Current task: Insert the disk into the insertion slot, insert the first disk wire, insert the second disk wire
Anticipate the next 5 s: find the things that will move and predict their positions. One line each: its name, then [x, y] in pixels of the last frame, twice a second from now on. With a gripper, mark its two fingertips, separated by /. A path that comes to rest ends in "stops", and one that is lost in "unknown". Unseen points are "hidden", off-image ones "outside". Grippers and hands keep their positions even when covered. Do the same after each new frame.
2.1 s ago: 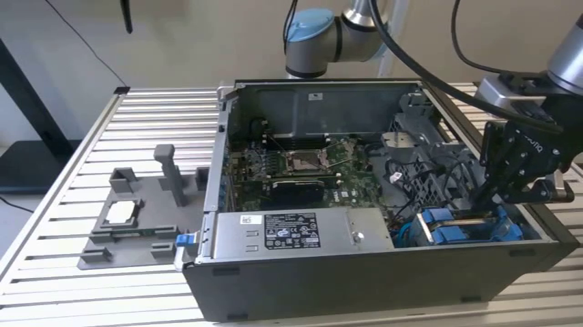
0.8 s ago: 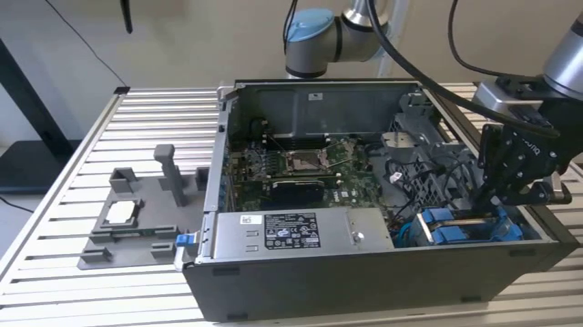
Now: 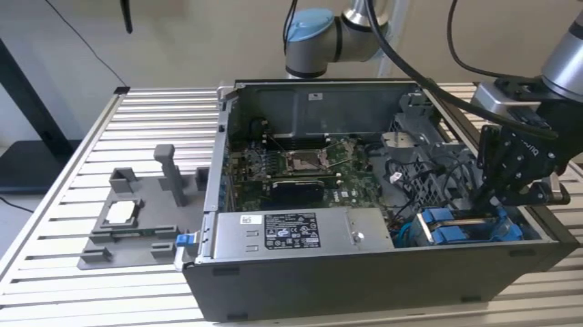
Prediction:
gripper: [476, 204]/[480, 210] [475, 202]/[481, 212] [478, 198]/[484, 208] [481, 193]/[488, 203] [483, 190]/[490, 200] [483, 190]/[490, 200] [483, 190]/[489, 199] [481, 189]/[488, 198] [481, 185]/[488, 195] [480, 181]/[486, 190] [477, 179]/[483, 188]

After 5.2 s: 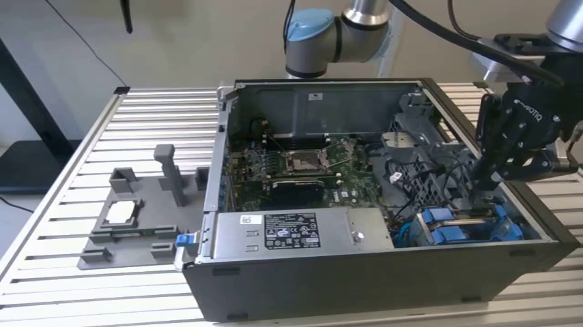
gripper: [475, 178]/[482, 188] [475, 174]/[481, 184] [474, 170]/[480, 180] [469, 169]/[475, 179] [465, 167]/[471, 177] [459, 164]/[465, 174] [453, 162]/[459, 171] [449, 162]/[455, 171] [445, 162]/[452, 172] [442, 163]/[449, 172] [439, 164]/[446, 173]

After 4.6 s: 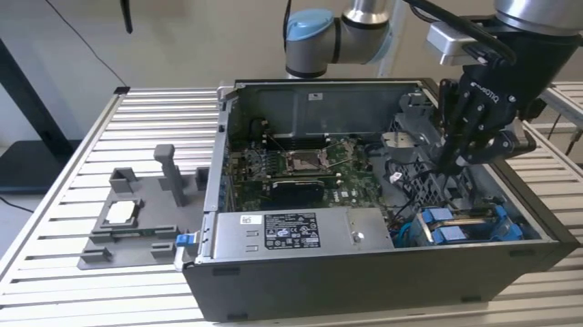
gripper: [442, 163]/[448, 173] [438, 164]/[445, 173] [436, 164]/[443, 173] [433, 164]/[440, 173] [431, 165]/[438, 173] [427, 165]/[434, 174] stops

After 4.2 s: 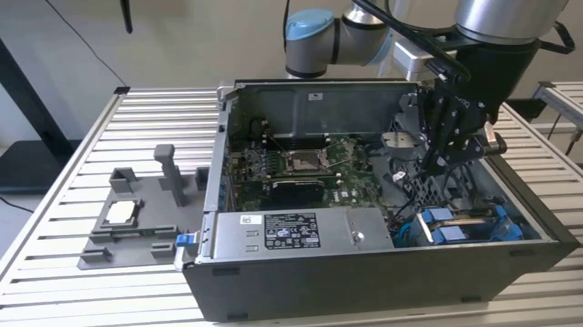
black disk cable with connector: [414, 191] [414, 191] [415, 192] [415, 193] [416, 193] [418, 194] [421, 196] [425, 198] stops
gripper: [429, 168]/[431, 171] [429, 168]/[431, 171] [429, 169]/[431, 172] [430, 171]/[432, 174] [432, 174]/[435, 177] [439, 177]/[441, 180] [446, 179]/[448, 183] [450, 182]/[452, 185] [452, 185]/[455, 188] stops

